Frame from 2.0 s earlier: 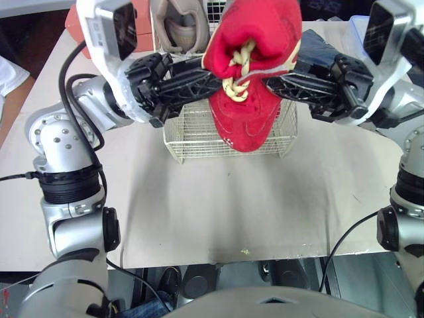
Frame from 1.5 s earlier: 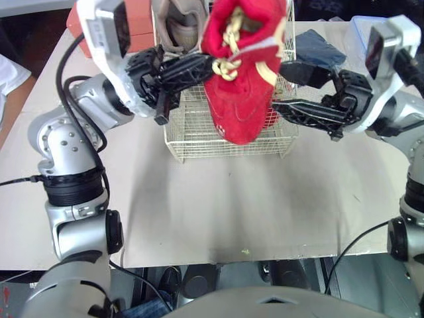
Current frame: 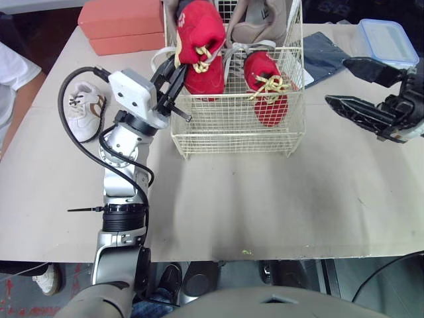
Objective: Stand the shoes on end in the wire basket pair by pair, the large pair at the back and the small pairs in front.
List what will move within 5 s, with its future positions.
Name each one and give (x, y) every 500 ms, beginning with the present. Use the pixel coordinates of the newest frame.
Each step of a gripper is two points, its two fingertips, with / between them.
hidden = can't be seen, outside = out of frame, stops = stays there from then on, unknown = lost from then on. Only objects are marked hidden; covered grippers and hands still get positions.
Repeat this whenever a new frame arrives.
red shoe with yellow laces: (201, 50) (209, 73) (212, 84) stops
white and brown sneaker: (383, 120) (383, 120) (383, 120) (383, 120) (383, 120) (383, 120) (375, 108) (364, 93) (353, 56) (282, 109) (258, 91)
left gripper: (187, 64)/(178, 54) (202, 88)/(178, 69) (208, 95)/(178, 71) (221, 110)/(199, 76) (233, 131)/(220, 87) (230, 145)/(221, 99) (232, 148)/(223, 102) (234, 148)/(227, 102) (231, 138)/(225, 95) (225, 119)/(220, 74) (241, 128)/(236, 91)
right gripper: (325, 98)/(342, 62) (323, 106)/(343, 69) (329, 110)/(350, 76) (360, 117)/(386, 95) (388, 124)/(415, 114) (391, 125)/(406, 118) (388, 110)/(398, 105) (383, 91)/(390, 87) (393, 46)/(401, 36) (319, 91)/(321, 78) (276, 85)/(274, 76)

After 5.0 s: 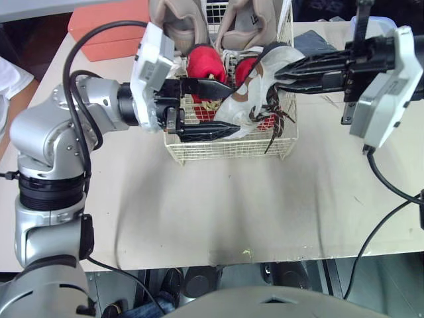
white and brown sneaker: (258, 91) (253, 76) (247, 60) (245, 49) (257, 54) (271, 59) (280, 69) (281, 87) (282, 105) (282, 116) (282, 116)
left gripper: (241, 128)/(236, 91) (240, 111)/(233, 83) (239, 93)/(231, 76) (241, 81)/(231, 71) (251, 88)/(241, 78) (241, 106)/(228, 83) (220, 120)/(204, 86) (205, 119)/(187, 87) (189, 118)/(170, 88) (161, 115)/(139, 92) (114, 110)/(87, 99)
right gripper: (276, 85)/(274, 76) (291, 77)/(299, 52) (306, 69)/(324, 28) (314, 62)/(338, 12) (292, 54)/(305, 30) (289, 55)/(296, 41) (295, 68)/(304, 53) (299, 95)/(312, 72) (303, 121)/(321, 92) (303, 133)/(324, 94) (298, 124)/(318, 71)

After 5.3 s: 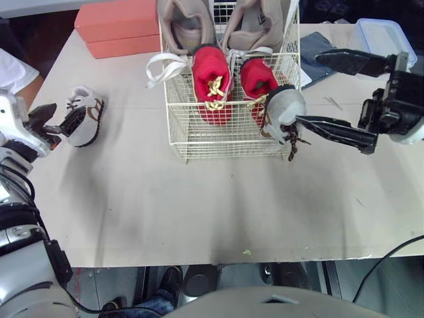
white and brown sneaker: (86, 115) (86, 115) (51, 63) hidden hidden hidden (269, 72) (271, 84) (272, 97) (274, 109) (267, 108)
left gripper: (86, 107)/(56, 104) (94, 129)/(81, 119) (58, 83)/(48, 81) outside outside outside (234, 102)/(222, 62) (222, 110)/(225, 71) (211, 117)/(229, 79) (199, 125)/(232, 88) (212, 132)/(234, 97)
right gripper: (295, 118)/(314, 58) (291, 121)/(309, 61) (290, 115)/(309, 56) (284, 54)/(311, 7) (282, 64)/(303, 26) (280, 74)/(296, 46) (278, 83)/(288, 65) (282, 98)/(288, 79) (285, 113)/(288, 92) (289, 128)/(288, 106) (282, 125)/(284, 104)

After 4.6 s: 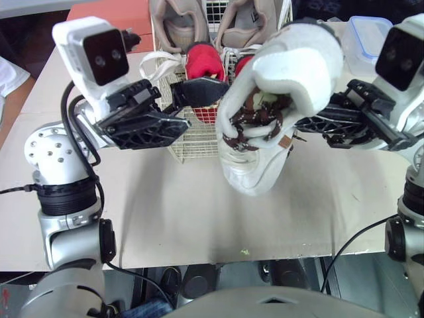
white and brown sneaker: (276, 106) (265, 108) (258, 106) (239, 95) (220, 84) (212, 88) (211, 102) (210, 116) (211, 121) (212, 122) (213, 123)
left gripper: (191, 124)/(231, 87) (217, 134)/(235, 99) (227, 115)/(232, 106) (216, 105)/(216, 96) (204, 95)/(199, 86) (199, 99)/(191, 84) (199, 113)/(187, 89) (198, 126)/(183, 94) (192, 148)/(175, 120) (184, 171)/(166, 151) (180, 185)/(160, 170)
right gripper: (292, 125)/(291, 104) (280, 125)/(282, 104) (274, 120)/(282, 97) (294, 122)/(301, 89) (313, 124)/(320, 81) (322, 127)/(328, 80) (323, 129)/(328, 83) (324, 131)/(329, 87) (324, 148)/(333, 110) (324, 169)/(338, 138) (324, 181)/(341, 155)

